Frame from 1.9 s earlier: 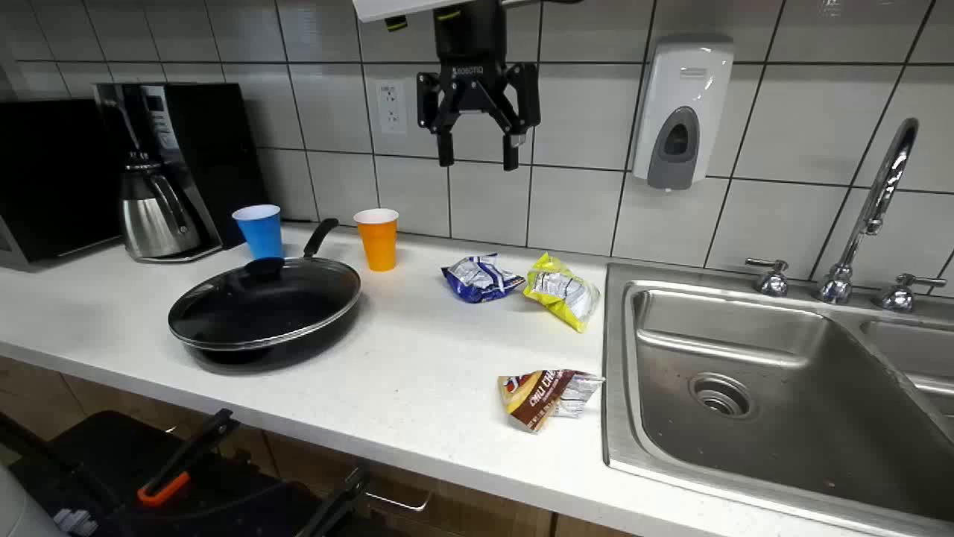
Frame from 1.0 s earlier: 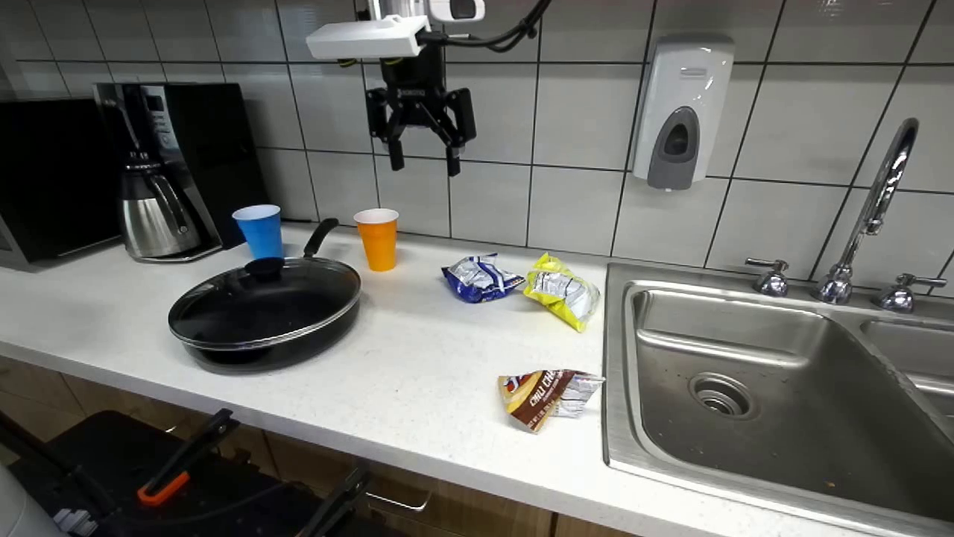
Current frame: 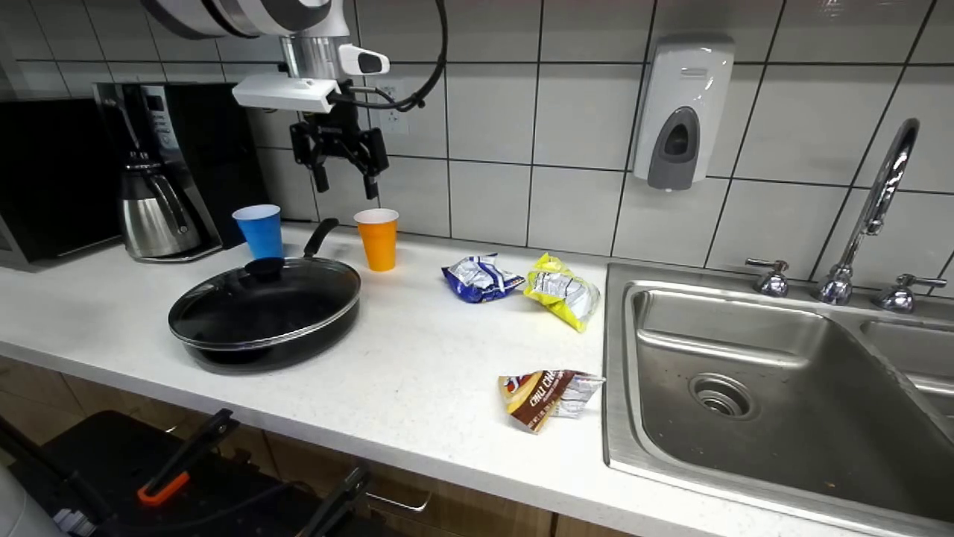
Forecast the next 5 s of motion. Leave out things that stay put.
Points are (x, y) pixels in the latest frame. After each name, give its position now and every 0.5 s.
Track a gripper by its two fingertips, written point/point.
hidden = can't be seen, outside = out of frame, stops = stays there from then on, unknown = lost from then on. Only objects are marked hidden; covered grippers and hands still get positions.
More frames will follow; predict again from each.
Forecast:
gripper: (372, 197)/(326, 191) (339, 199)/(299, 195) (313, 211)/(275, 204) (313, 214)/(275, 207) (303, 217)/(264, 211) (287, 236)/(250, 232) (287, 253)/(251, 249) (289, 261)/(254, 254) (289, 269)/(254, 262) (287, 275)/(252, 265) (284, 277)/(250, 266)

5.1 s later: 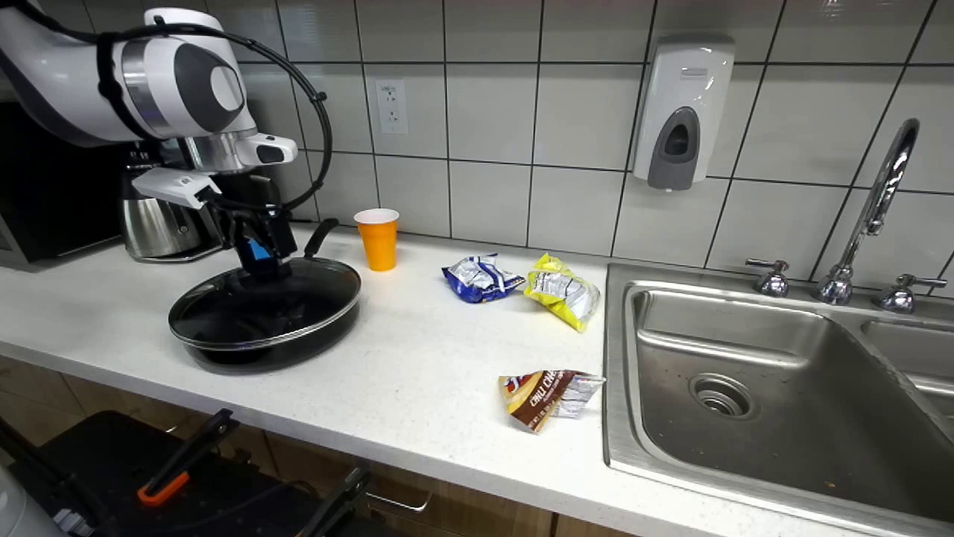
glass pan lid with black knob: (264, 300) (261, 297) (257, 290) (257, 267) (283, 271) (311, 289) (347, 293) (378, 308) (398, 327) (408, 339) (418, 350)
gripper: (284, 276)/(250, 266) (280, 280)/(258, 273) (274, 270)/(251, 263) (274, 243)/(251, 239) (303, 246)/(280, 241) (330, 264)/(305, 256) (369, 263)/(345, 252) (399, 277)/(375, 263) (424, 305)/(399, 290) (435, 328)/(409, 313) (438, 332)/(411, 318)

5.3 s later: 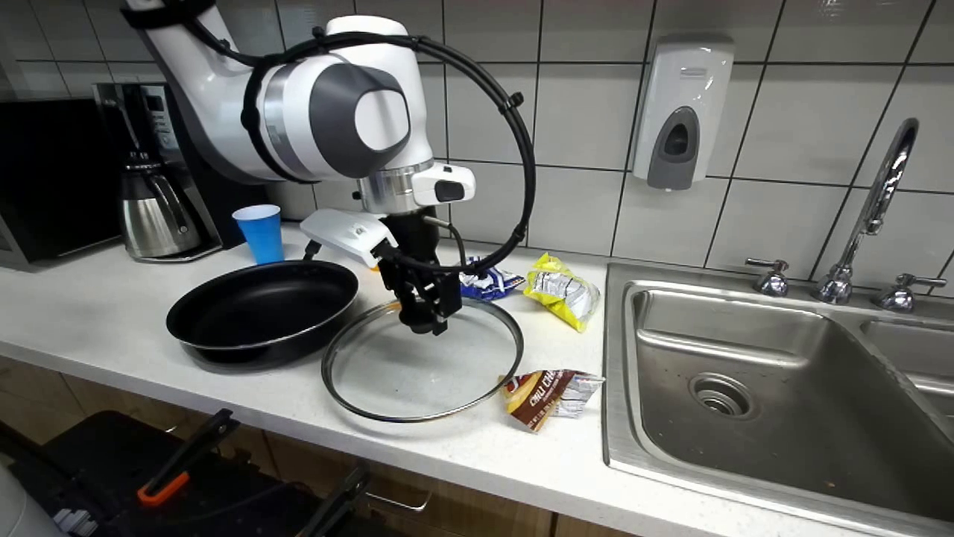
gripper: (439, 332)/(412, 319) (436, 329)/(409, 317) (436, 336)/(409, 324) (448, 308)/(407, 292) (449, 269)/(406, 254) (446, 257)/(404, 242) (446, 257)/(404, 242) (452, 265)/(420, 244) (461, 266)/(444, 241) (480, 274)/(471, 248) (487, 274)/(483, 247)

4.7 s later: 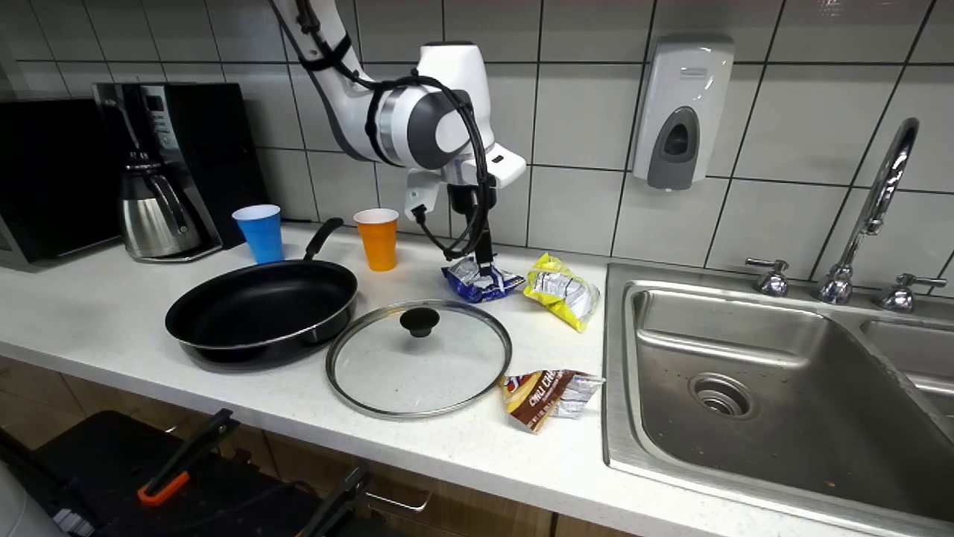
blue chip bag: (480, 279) (480, 279) (480, 279) (480, 279) (477, 283) (472, 284) (466, 277) (464, 267) (453, 262) (432, 257) (410, 253)
gripper: (486, 274)/(479, 247) (486, 277)/(483, 249) (481, 286)/(480, 259) (483, 288)/(483, 267) (485, 284)/(485, 278) (484, 282)/(484, 282) (476, 273)/(476, 273) (475, 259)/(475, 259) (475, 255)/(475, 255) (453, 253)/(453, 252) (422, 244)/(422, 244)

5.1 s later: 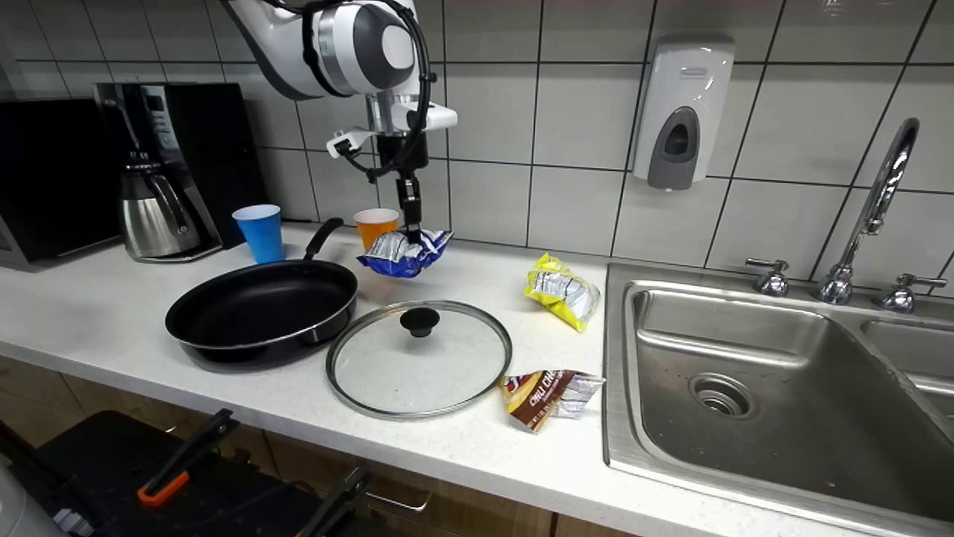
blue chip bag: (404, 252) (366, 248) (322, 251) (287, 267) (265, 286) (260, 292) (256, 297) stops
gripper: (415, 243)/(415, 243) (379, 236)/(379, 236) (334, 240)/(334, 240) (297, 254)/(297, 254) (277, 277)/(277, 277) (272, 283)/(272, 283) (268, 289)/(268, 289) (273, 286)/(270, 281) (302, 266)/(297, 254) (339, 254)/(338, 241) (380, 258)/(384, 244)

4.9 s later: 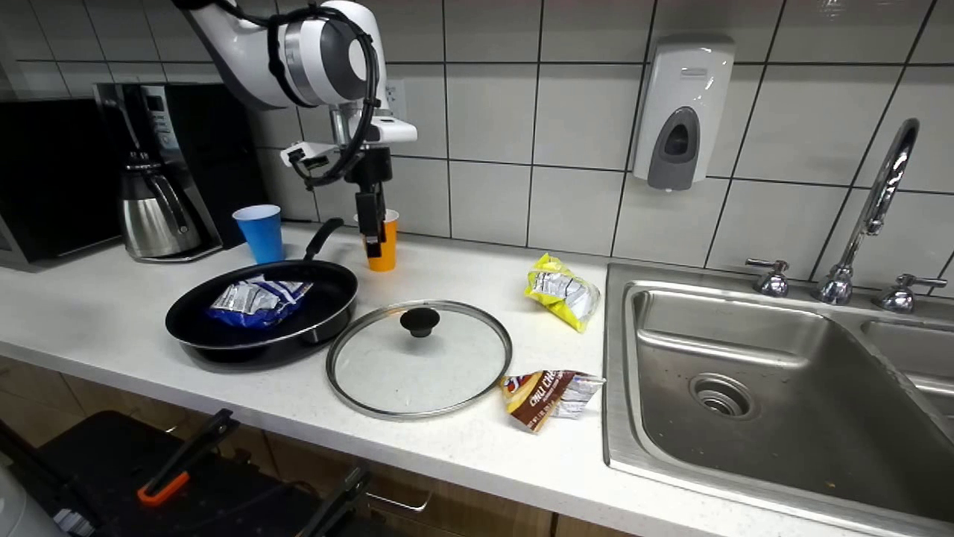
gripper: (374, 256)/(378, 243) (416, 267)/(423, 252) (466, 276)/(469, 261) (509, 281)/(498, 268) (537, 286)/(513, 278) (553, 296)/(522, 291) (552, 293)/(521, 289) (555, 294)/(525, 291) (550, 300)/(535, 298) (544, 299)/(543, 299) (542, 286)/(541, 286)

